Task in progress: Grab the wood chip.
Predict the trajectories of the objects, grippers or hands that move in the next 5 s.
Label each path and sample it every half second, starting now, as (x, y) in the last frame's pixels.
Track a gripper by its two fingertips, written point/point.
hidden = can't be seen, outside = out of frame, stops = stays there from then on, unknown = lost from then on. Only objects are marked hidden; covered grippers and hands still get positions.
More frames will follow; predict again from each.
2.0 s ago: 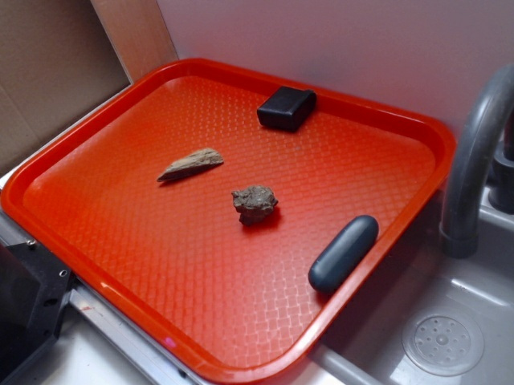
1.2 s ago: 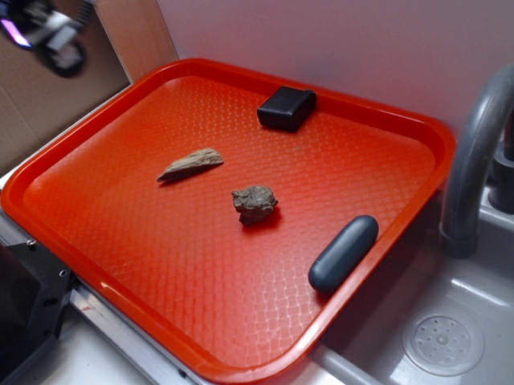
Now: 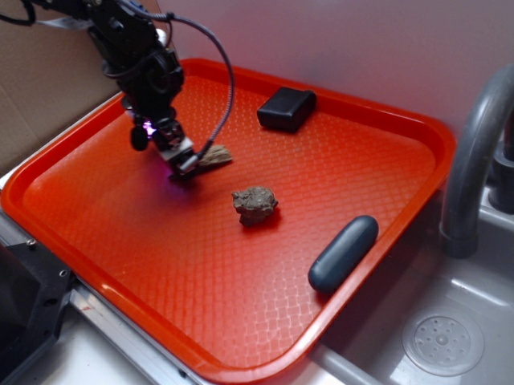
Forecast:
wood chip: (202, 161) (218, 154) (222, 152) (219, 148) (219, 148) (220, 148) (222, 148) (236, 142) (240, 140) (240, 141) (223, 141)
robot's right gripper: (169, 131)/(195, 159) (190, 139)/(216, 169) (198, 151)/(211, 167) (163, 143)/(175, 158) (164, 121)/(189, 148) (195, 132)/(222, 162) (215, 142)/(238, 176) (220, 138)/(244, 170) (223, 143)/(240, 164) (224, 145)/(237, 160) (204, 139)/(215, 151)

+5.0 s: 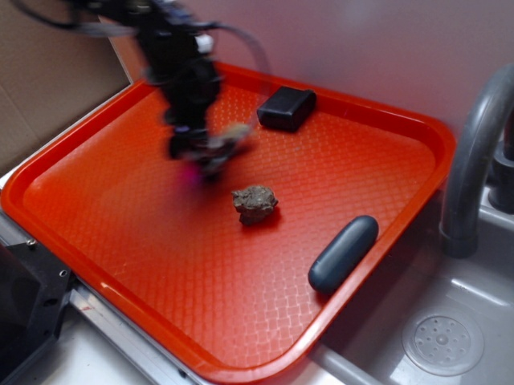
wood chip: (223, 141) (227, 139) (230, 136) (230, 136) (230, 136) (230, 137) (230, 138) (231, 137) (236, 134) (236, 133) (180, 110)
robot's right gripper: (204, 139)/(215, 151) (92, 91)/(98, 95) (30, 7)/(39, 10) (107, 42)/(127, 66) (169, 70)/(160, 110) (211, 113)/(201, 146) (237, 122)/(226, 157) (251, 130)/(239, 166) (253, 146)/(246, 166) (252, 146)/(246, 165) (192, 103)/(189, 120)

